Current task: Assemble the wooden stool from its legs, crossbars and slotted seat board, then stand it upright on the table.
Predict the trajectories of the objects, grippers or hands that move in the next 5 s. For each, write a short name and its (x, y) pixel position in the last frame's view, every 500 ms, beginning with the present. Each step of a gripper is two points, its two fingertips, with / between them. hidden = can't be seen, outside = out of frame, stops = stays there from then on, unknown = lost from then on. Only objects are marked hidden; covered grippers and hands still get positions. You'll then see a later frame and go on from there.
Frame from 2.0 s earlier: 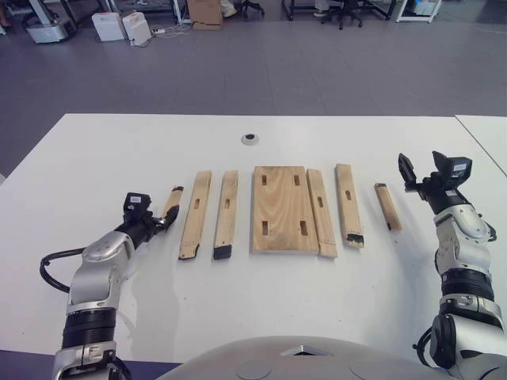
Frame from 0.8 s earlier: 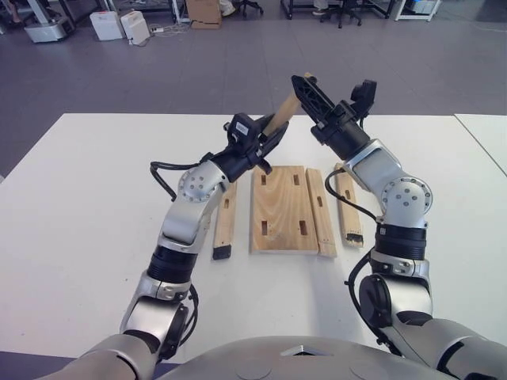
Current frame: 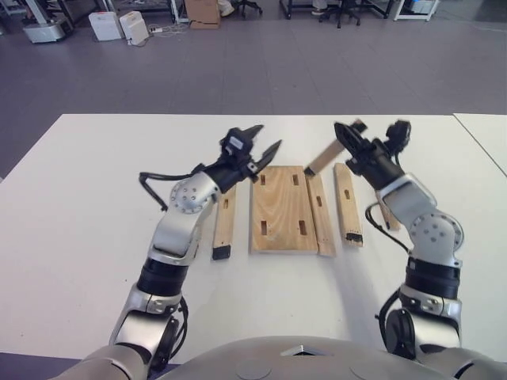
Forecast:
wooden stool leg: (321, 212) (322, 211) (336, 210) (349, 209) (350, 209) (344, 209) (326, 164) (295, 151) (244, 179) (212, 198) (214, 190)
wooden stool leg: (349, 206) (349, 204) (356, 203) (364, 202) (365, 202) (375, 205) stops
short wooden crossbar: (335, 148) (341, 183) (349, 182) (356, 182) (356, 183) (345, 189) (338, 139) (316, 125) (271, 161) (243, 189) (249, 186)
left gripper: (264, 125)/(282, 140) (228, 131)/(249, 139) (220, 128)/(241, 136) (212, 126)/(234, 132) (212, 127)/(234, 134) (211, 129)/(233, 135) (265, 127)/(273, 123) (264, 115)/(275, 110) (222, 150)/(231, 143) (193, 173)/(201, 166) (198, 163)/(207, 156)
right gripper: (335, 123)/(352, 127) (344, 161)/(357, 165) (343, 170)/(357, 170) (342, 179)/(356, 175) (338, 209)/(358, 200) (345, 222)/(364, 212) (330, 182)/(348, 170) (303, 174)/(320, 158) (308, 206)/(322, 189) (312, 235)/(323, 217) (303, 245)/(312, 225)

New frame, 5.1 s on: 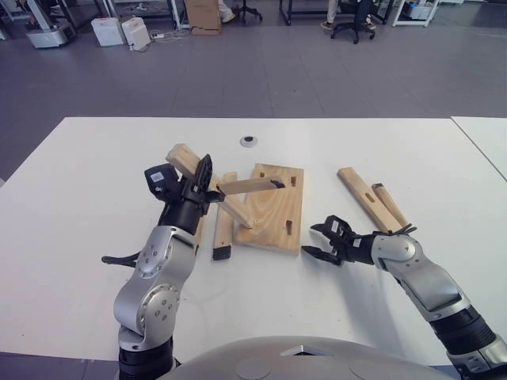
slotted wooden seat board: (272, 207) (269, 207) (278, 211) (287, 213) (289, 213) (289, 213) (289, 213) (293, 212) (297, 212) (306, 207) (306, 207)
wooden stool leg: (214, 188) (228, 184) (244, 193) (257, 200) (259, 201) (259, 201) (259, 201) (268, 201) (276, 201) (291, 196) (292, 196)
wooden stool leg: (226, 215) (224, 214) (223, 214) (223, 214) (223, 212) (267, 62) (300, 72) (335, 122) (370, 172) (378, 185) (372, 185)
short wooden crossbar: (250, 185) (268, 194) (285, 201) (301, 204) (304, 204) (304, 204) (304, 204) (312, 203) (319, 201) (333, 194) (331, 196)
left gripper: (199, 161)/(208, 154) (215, 159)/(236, 154) (242, 146)/(269, 142) (219, 190)/(245, 188) (212, 216)/(232, 218) (249, 76)/(273, 85) (278, 80)/(299, 98) (262, 72)/(292, 96) (246, 65)/(285, 93) (266, 72)/(306, 106) (290, 91)/(327, 124)
right gripper: (301, 247)/(310, 227) (309, 234)/(320, 215) (332, 212)/(345, 197) (354, 186)/(371, 173) (351, 187)/(368, 174) (321, 5)/(342, 3) (323, 0)/(349, 0) (354, 63)/(377, 66) (385, 127)/(405, 132) (380, 144)/(398, 147) (351, 164)/(373, 161)

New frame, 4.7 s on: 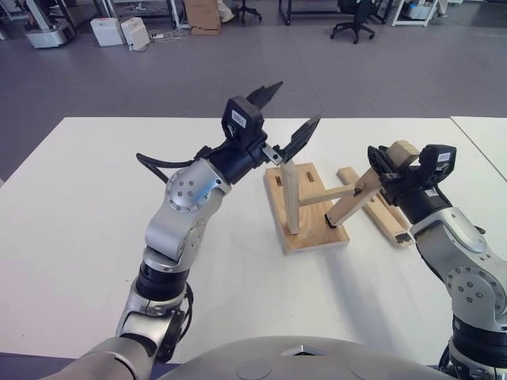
slotted wooden seat board: (306, 207) (306, 207) (305, 205) (303, 202) (293, 223) (288, 240) (286, 235) (282, 231) (280, 226) stops
wooden stool leg: (291, 196) (293, 196) (288, 195) (282, 193) (253, 196) (237, 183) (249, 163) (270, 154) (299, 149) (313, 147) (314, 147)
wooden stool leg: (371, 185) (372, 185) (370, 187) (367, 189) (325, 230) (257, 248) (228, 218) (228, 190) (239, 161) (245, 149) (246, 150)
short wooden crossbar: (331, 194) (331, 197) (326, 197) (321, 197) (287, 218) (251, 216) (245, 192) (254, 177) (271, 161) (279, 154) (280, 154)
short wooden crossbar: (393, 207) hidden hidden hidden (393, 207) (393, 207) (393, 207) (393, 206) (393, 206) (395, 204) (368, 127)
left gripper: (283, 82)/(320, 116) (295, 97)/(332, 130) (262, 75)/(299, 100) (228, 52)/(266, 71) (208, 128)/(234, 152) (217, 207)/(229, 234) (210, 197)/(227, 224) (209, 193)/(229, 221) (222, 189)/(239, 215) (230, 187)/(248, 212) (249, 100)/(277, 106)
right gripper: (368, 146)/(386, 147) (339, 176)/(365, 169) (353, 150)/(375, 146) (366, 125)/(385, 122) (330, 165)/(345, 157) (320, 225)/(329, 206) (333, 201)/(344, 182) (342, 186)/(358, 172) (369, 191)/(388, 182) (384, 196)/(402, 191) (356, 129)/(375, 118)

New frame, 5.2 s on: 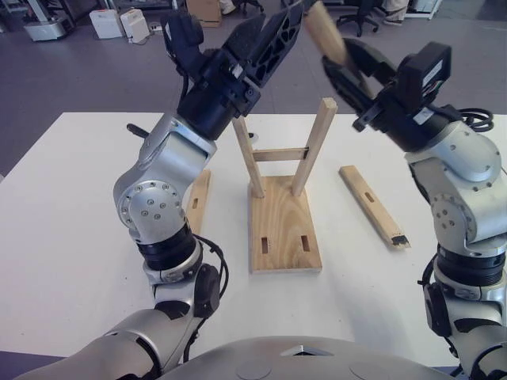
wooden stool leg: (194, 215) (194, 215) (194, 215) (194, 215) (190, 214) (176, 216) (173, 214) (168, 203) (265, 38) (312, 71) (352, 172)
short wooden crossbar: (339, 52) (305, 66) (219, 127) (178, 177) (171, 186) (166, 188) (162, 185) (159, 180) (247, 9) (286, 40) (324, 153)
left gripper: (265, 13)/(302, 2) (272, 0)/(289, 0) (195, 88)/(212, 91) (158, 153)/(169, 152) (154, 165)/(164, 164) (157, 169)/(166, 167) (159, 208)/(178, 206) (156, 211)/(174, 212) (239, 55)/(269, 66) (276, 89)/(301, 109) (256, 167)/(285, 199)
right gripper: (323, 58)/(345, 39) (285, 67)/(305, 45) (349, 66)/(380, 42) (366, 132)/(391, 118) (365, 149)/(387, 139) (365, 148)/(387, 137) (360, 143)/(383, 131) (360, 140)/(383, 131) (326, 0)/(353, 0) (327, 0)/(355, 0) (366, 119)/(385, 126)

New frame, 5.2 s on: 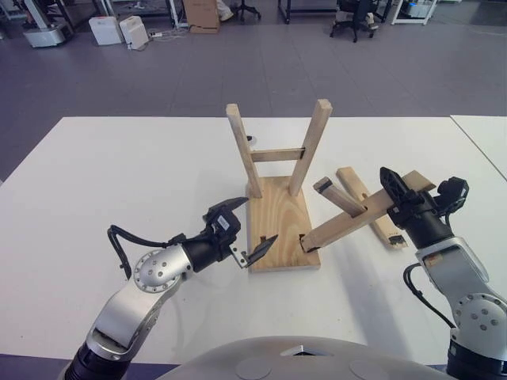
slotted wooden seat board: (282, 223) (287, 217) (291, 211) (295, 206) (295, 206) (295, 206) (295, 206) (295, 206) (295, 206) (285, 205) (273, 204)
wooden stool leg: (311, 147) (309, 141) (308, 134) (306, 129) (306, 128) (306, 128) (307, 127) (307, 127) (307, 127) (305, 129) (302, 131)
wooden stool leg: (244, 150) (246, 148) (248, 145) (249, 142) (249, 142) (249, 142) (249, 141) (249, 141) (249, 141) (245, 137) (241, 133)
wooden stool leg: (368, 212) (362, 200) (357, 187) (353, 177) (353, 177) (353, 177) (355, 176) (355, 176) (355, 176) (337, 181) (316, 185)
wooden stool leg: (372, 207) (372, 207) (372, 207) (372, 207) (372, 207) (375, 200) (404, 25) (365, 12) (265, 32) (212, 130) (210, 190)
short wooden crossbar: (278, 155) (279, 150) (279, 146) (280, 142) (279, 141) (279, 141) (279, 140) (279, 140) (279, 140) (275, 140) (271, 139)
short wooden crossbar: (340, 198) (330, 195) (320, 193) (312, 191) (312, 191) (312, 191) (314, 190) (314, 190) (314, 190) (294, 191) (273, 190)
left gripper: (249, 199)/(278, 235) (249, 196)/(278, 231) (249, 193)/(278, 228) (247, 185)/(276, 218) (233, 156)/(269, 181) (225, 111)/(267, 131) (243, 0)/(279, 0) (271, 0)/(296, 0) (195, 0)/(214, 0) (172, 99)/(184, 95) (190, 167)/(198, 160)
right gripper: (381, 167)/(398, 176) (368, 149)/(385, 154) (356, 131)/(373, 132) (349, 129)/(367, 125) (368, 188)/(391, 181) (367, 203)/(387, 198) (380, 33)/(415, 26) (323, 0)/(363, 0) (374, 0)/(413, 0) (349, 132)/(372, 121) (311, 228)/(320, 210)

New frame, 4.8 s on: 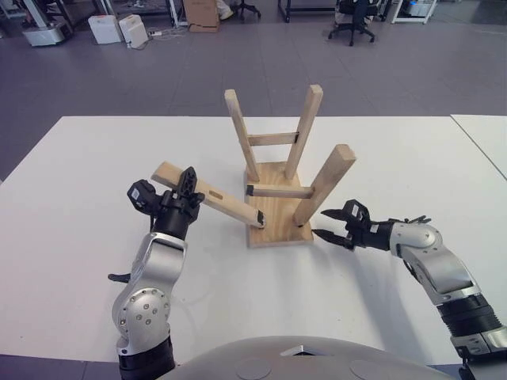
slotted wooden seat board: (277, 204) (266, 203) (269, 203) (270, 202) (274, 202) (281, 203) (291, 203) (294, 205) (293, 204) (292, 202) (288, 237)
wooden stool leg: (303, 131) (300, 132) (305, 133) (309, 133) (312, 131) (318, 132) (325, 132) (328, 135) (329, 133) (329, 131) (371, 176)
wooden stool leg: (242, 135) (239, 131) (246, 131) (247, 130) (250, 129) (256, 131) (263, 131) (266, 134) (267, 133) (267, 131) (298, 153)
wooden stool leg: (324, 184) (305, 185) (311, 186) (310, 187) (317, 185) (329, 186) (344, 187) (350, 190) (349, 190) (348, 190) (309, 246)
wooden stool leg: (209, 196) (212, 181) (225, 179) (225, 177) (233, 177) (247, 181) (258, 184) (262, 184) (262, 184) (261, 184) (238, 196)
short wooden crossbar: (273, 139) (269, 138) (275, 138) (278, 137) (281, 136) (287, 138) (293, 138) (297, 140) (297, 139) (297, 137) (326, 176)
short wooden crossbar: (280, 192) (262, 188) (267, 188) (267, 188) (274, 187) (286, 191) (299, 193) (304, 195) (303, 195) (302, 195) (273, 231)
left gripper: (185, 173)/(192, 167) (197, 158)/(208, 150) (214, 162)/(234, 160) (197, 148)/(237, 154) (207, 133)/(242, 131) (240, 117)/(267, 108) (246, 34)/(277, 35) (255, 91)/(281, 96) (254, 96)/(278, 102) (250, 79)/(273, 86) (183, 172)/(205, 184)
right gripper: (311, 230)/(321, 212) (310, 224)/(319, 206) (322, 210)/(334, 192) (344, 120)/(368, 103) (258, 148)/(274, 122) (274, 152)/(288, 131) (347, 71)/(373, 52) (349, 108)/(371, 96) (356, 102)/(373, 93) (370, 77)/(382, 72) (300, 197)/(309, 181)

